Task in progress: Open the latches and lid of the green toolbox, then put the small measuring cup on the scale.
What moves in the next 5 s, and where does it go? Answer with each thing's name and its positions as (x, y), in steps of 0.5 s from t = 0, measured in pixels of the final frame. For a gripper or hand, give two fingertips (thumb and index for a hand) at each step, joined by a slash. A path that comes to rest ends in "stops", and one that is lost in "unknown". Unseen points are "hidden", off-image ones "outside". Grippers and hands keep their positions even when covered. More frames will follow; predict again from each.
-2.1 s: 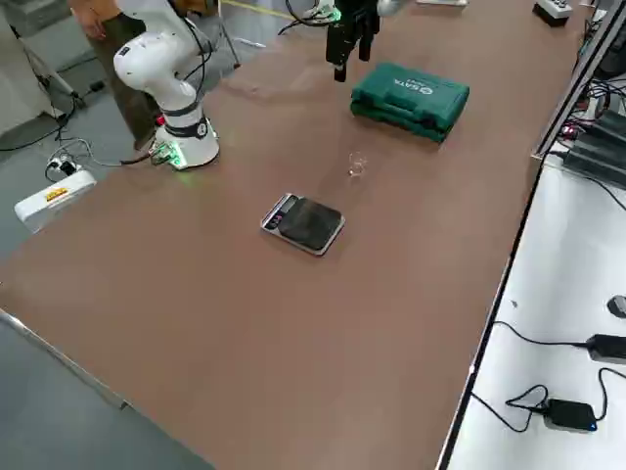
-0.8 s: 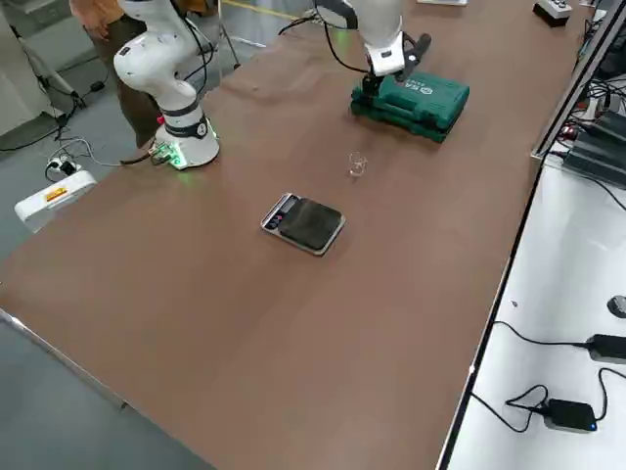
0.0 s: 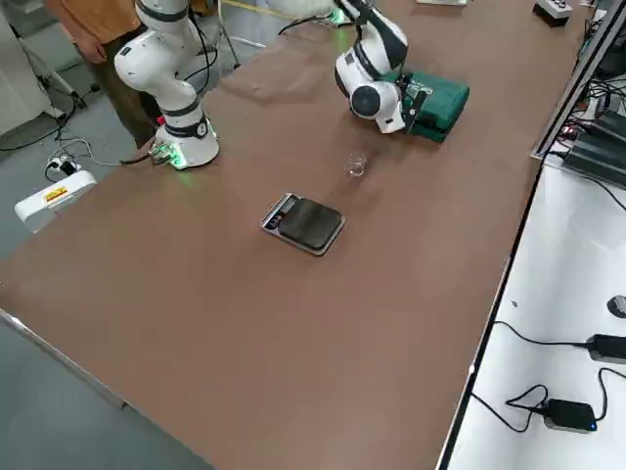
green toolbox: (410, 102) (410, 102) (410, 102) (410, 102) (410, 102) (410, 101) (411, 101) (411, 99) (411, 97) (412, 95) (416, 88)
human hand on the left: (106, 57)/(100, 64) (103, 65)/(97, 72) (101, 69)/(94, 76) (99, 69)/(93, 75) outside outside outside outside outside outside outside
robot's left gripper: outside (459, 28)/(459, 28) (457, 39)/(457, 39) (453, 46)/(453, 46) (450, 49)/(450, 49) (443, 53)/(443, 53) (443, 52)/(443, 52) (444, 49)/(444, 49) (444, 49)/(444, 49) (446, 44)/(446, 44) (446, 41)/(446, 41)
robot's right gripper: (394, 110)/(407, 83) (393, 115)/(404, 89) (393, 115)/(404, 90) (394, 113)/(406, 89) (397, 112)/(405, 94) (400, 109)/(403, 101) (407, 102)/(410, 96) (412, 89)/(415, 82) (413, 77)/(418, 69) (415, 64)/(423, 51) (417, 48)/(426, 33)

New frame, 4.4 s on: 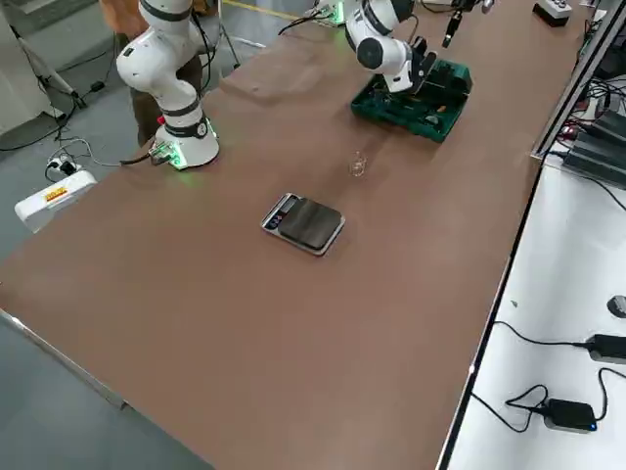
green toolbox: (412, 96) (415, 89) (418, 83) (421, 78) (423, 73) stops
robot's left gripper: (445, 45)/(445, 45) (446, 41)/(446, 41) (446, 41)/(446, 41) (447, 39)/(447, 39) (447, 37)/(447, 37) (449, 32)/(449, 32) (450, 32)/(450, 32) (455, 29)/(455, 29) stops
robot's right gripper: (416, 66)/(422, 55) (416, 52)/(425, 37) (421, 33)/(431, 17) (425, 15)/outside (428, 12)/outside (432, 10)/outside (441, 28)/outside (435, 56)/(448, 26) (413, 76)/(427, 46) (381, 90)/(397, 65) (343, 78)/(366, 60)

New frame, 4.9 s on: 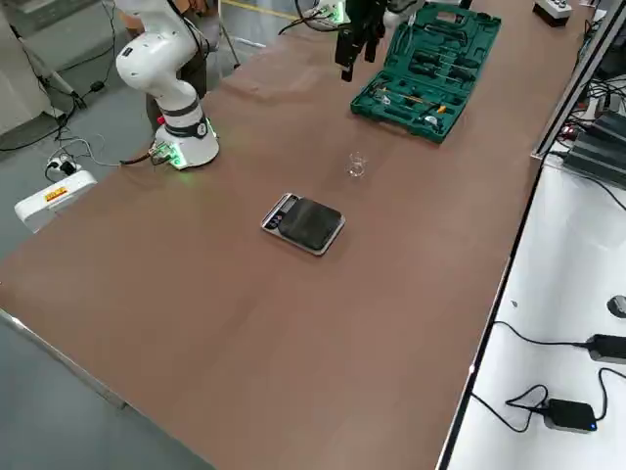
green toolbox: (426, 72) (426, 73) (426, 74) (425, 75) (425, 77) (425, 80) (423, 83) (422, 86) (420, 90) stops
robot's left gripper: (456, 27)/(456, 27) (457, 26)/(457, 26) (457, 26)/(457, 26) (457, 28)/(457, 28) (458, 31)/(458, 31) (457, 36)/(457, 36) (456, 41)/(456, 41) (455, 46)/(455, 46) (455, 47)/(455, 47) (462, 42)/(462, 42) outside
robot's right gripper: (348, 79)/(368, 61) (328, 92)/(355, 73) (327, 96)/(354, 77) (343, 116)/(364, 97) (352, 135)/(370, 115) (359, 144)/(376, 127) (361, 152)/(372, 139) (357, 158)/(368, 147) (358, 160)/(367, 151) (360, 158)/(364, 154) (362, 157)/(363, 155)

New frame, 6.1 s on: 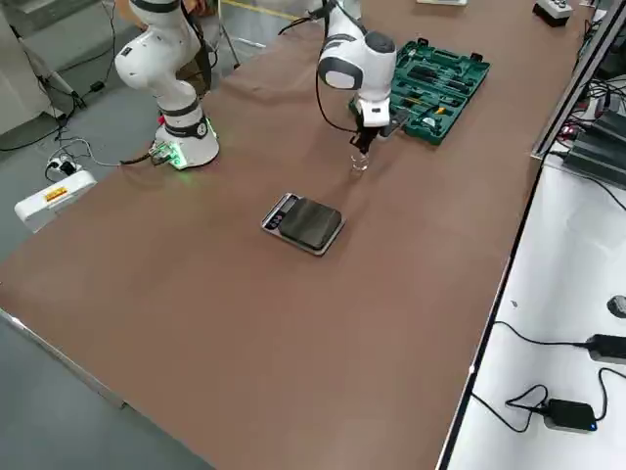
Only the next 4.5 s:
small clear measuring cup: (360, 160) (345, 166) (331, 179) (319, 200) (311, 213) stops
robot's right gripper: (363, 152)/(364, 150) (358, 145)/(359, 143) (326, 173)/(327, 172) (316, 195)/(317, 193) (313, 204)/(314, 203) (310, 207)/(315, 202) (306, 206)/(312, 199) (311, 196)/(319, 188) (327, 136)/(345, 119) (356, 64)/(375, 45)

